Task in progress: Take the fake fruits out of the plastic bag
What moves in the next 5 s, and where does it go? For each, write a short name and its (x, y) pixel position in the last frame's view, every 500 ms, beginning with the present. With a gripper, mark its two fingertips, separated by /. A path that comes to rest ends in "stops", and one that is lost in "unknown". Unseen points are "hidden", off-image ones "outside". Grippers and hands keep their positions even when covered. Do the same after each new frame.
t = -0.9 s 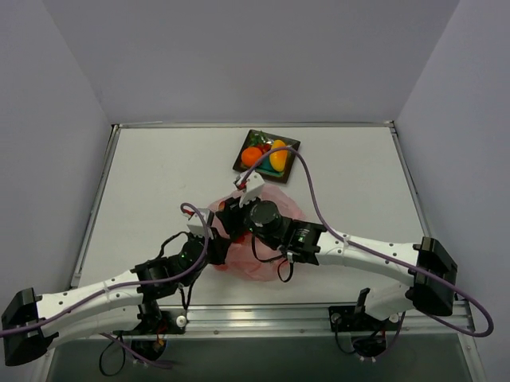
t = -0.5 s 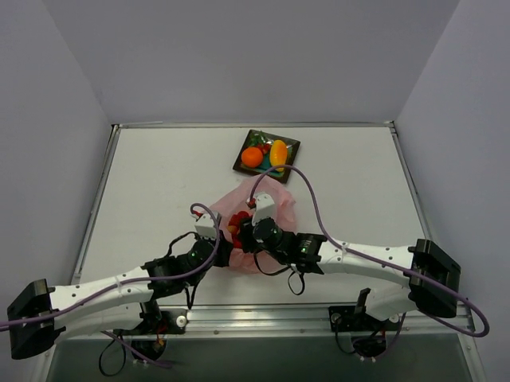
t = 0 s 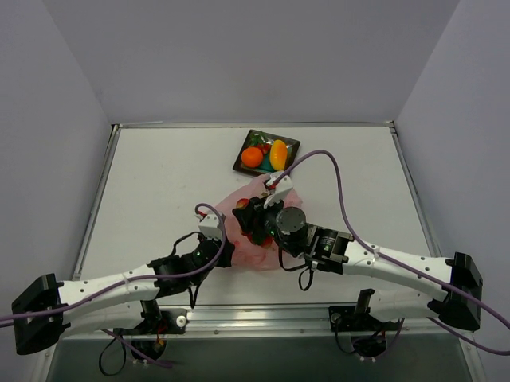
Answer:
bunch of red fake fruits with leaves: (253, 225) (232, 219) (241, 192) (276, 145) (286, 128) (279, 121) (260, 122) (267, 134) (273, 134) stops
pink plastic bag: (257, 224) (254, 223) (251, 225) (250, 223) (246, 225) stops
robot's left gripper: (235, 245)/(235, 245) (235, 244)/(235, 244) (222, 241)/(222, 241) (209, 239)/(209, 239) (188, 248)/(188, 248) (188, 243)/(188, 243) (187, 243)/(187, 243) (189, 242)/(189, 242) (188, 242)/(188, 242) (189, 241)/(189, 241) (197, 239)/(198, 239)
robot's right gripper: (235, 209)/(243, 206) (214, 207)/(221, 203) (222, 178)/(228, 173) (272, 98)/(282, 96) (282, 104)/(291, 104) (267, 102)/(274, 101) (249, 87)/(256, 85) (250, 129)/(257, 127) (248, 148)/(262, 146) (242, 139)/(264, 135) (258, 138)/(283, 137)

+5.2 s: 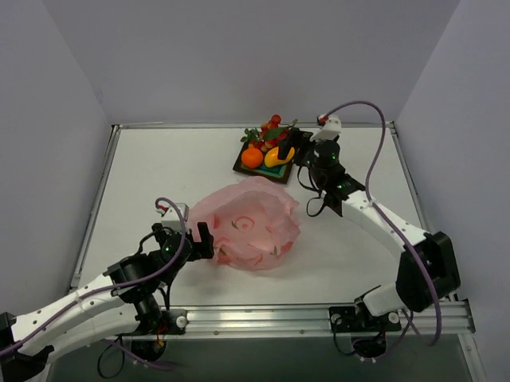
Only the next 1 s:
robot's left gripper: (184, 236)/(211, 236) (146, 212)/(175, 212) (128, 212)/(159, 211)
robot's right gripper: (279, 140)/(305, 143) (341, 148)/(368, 159) (348, 169)/(376, 180)

